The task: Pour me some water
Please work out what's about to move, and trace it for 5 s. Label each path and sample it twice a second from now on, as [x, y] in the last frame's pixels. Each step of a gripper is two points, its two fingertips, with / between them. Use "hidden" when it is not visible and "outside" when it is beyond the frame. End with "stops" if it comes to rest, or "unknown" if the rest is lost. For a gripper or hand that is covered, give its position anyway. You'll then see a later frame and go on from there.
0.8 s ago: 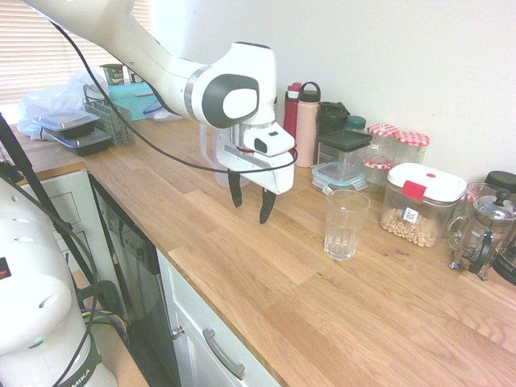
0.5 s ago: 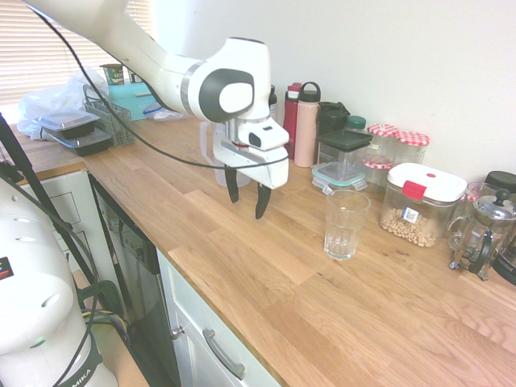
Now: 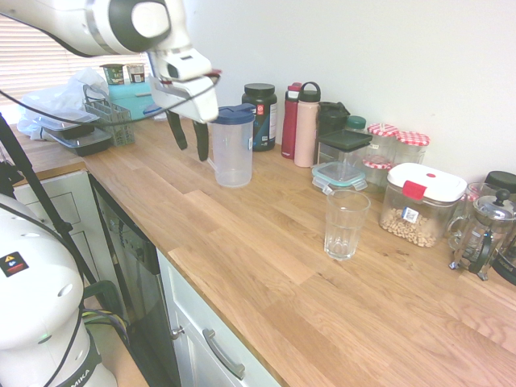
clear plastic pitcher with blue lid: [231, 145] [231, 145] [231, 145] [231, 145] [230, 145] [228, 141] [226, 137] [225, 135] [260, 190] [317, 238] [371, 245]
gripper: [207, 157]/[188, 147] [194, 122]/[177, 115] [214, 140]/[199, 133] [219, 138]/[208, 133] [213, 139]/[208, 136] [211, 137]/[210, 136] [198, 115]/[196, 114] [204, 122]/[202, 122] [246, 184]/[242, 183] [319, 222]/[314, 222] [383, 211]/[378, 212]

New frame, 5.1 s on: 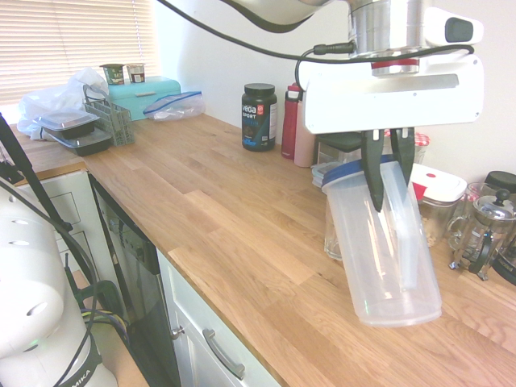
clear plastic pitcher with blue lid: [383, 240] [400, 231] [395, 216] [397, 214] [396, 242] [365, 240] [335, 238] [256, 181] [214, 142] [218, 140] [221, 145]
gripper: [389, 200]/[384, 200] [399, 185]/[395, 186] [390, 165]/[385, 166] [395, 160]/[391, 161] [398, 210]/[393, 209] [386, 222]/[381, 221] [330, 237]/[327, 235] [221, 168]/[219, 167] [193, 136]/[192, 135] [198, 130]/[196, 129] [202, 136]/[201, 135]

